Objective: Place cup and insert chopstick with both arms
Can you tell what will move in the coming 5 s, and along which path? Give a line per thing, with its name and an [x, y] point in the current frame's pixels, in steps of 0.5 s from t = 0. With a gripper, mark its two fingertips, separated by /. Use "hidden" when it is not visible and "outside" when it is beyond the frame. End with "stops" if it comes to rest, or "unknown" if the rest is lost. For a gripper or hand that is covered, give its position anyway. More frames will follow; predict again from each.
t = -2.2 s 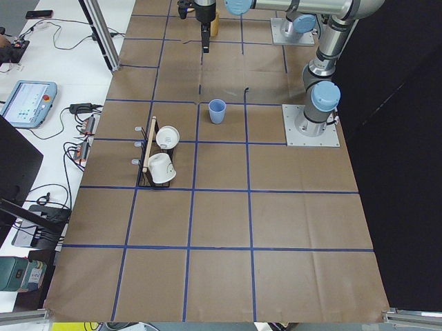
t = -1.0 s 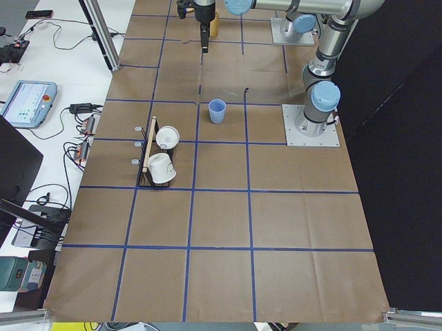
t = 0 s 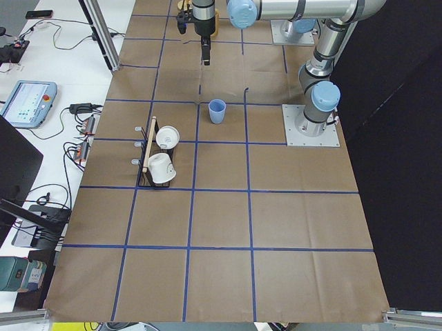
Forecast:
light blue cup: [217, 111] [217, 111] [217, 111] [217, 111] [216, 110] [214, 109] [213, 108] [208, 88] [203, 67] [200, 59] [200, 61]
robot's left gripper: [207, 65]/[207, 51] [212, 82]/[212, 67] [219, 103]/[218, 87] [218, 113]/[216, 99] [218, 119]/[217, 105] [218, 118]/[218, 111] [214, 112]/[214, 111] [207, 87]/[207, 87] [205, 64]/[205, 63] [202, 62]/[202, 62] [203, 66]/[202, 63]

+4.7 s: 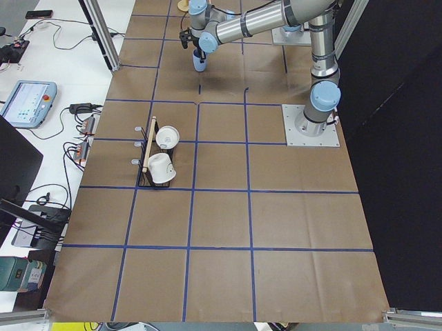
robot's left gripper: [202, 64]/[202, 63] [203, 66]/[202, 61] [204, 60]/[202, 47] [207, 50]/[207, 36] [213, 55]/[212, 40] stops
robot's right gripper: outside [216, 0]/outside [214, 0]/[209, 0] outside outside outside outside outside outside outside outside

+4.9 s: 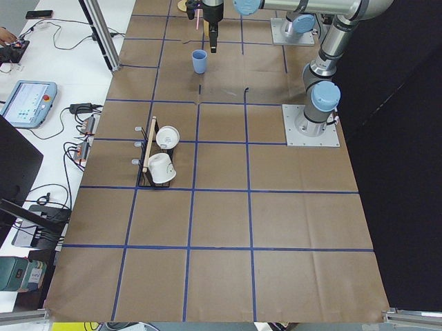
pink chopstick: [198, 10] [198, 21] [198, 32] [199, 35] [200, 38] [200, 42] [200, 46] stops
robot's right gripper: outside [201, 8]/[200, 8] [200, 16]/[199, 16] [202, 18]/[200, 18] [203, 23]/[201, 22] [205, 26]/[194, 24] [201, 16]/[185, 10] [200, 6]/outside outside outside outside

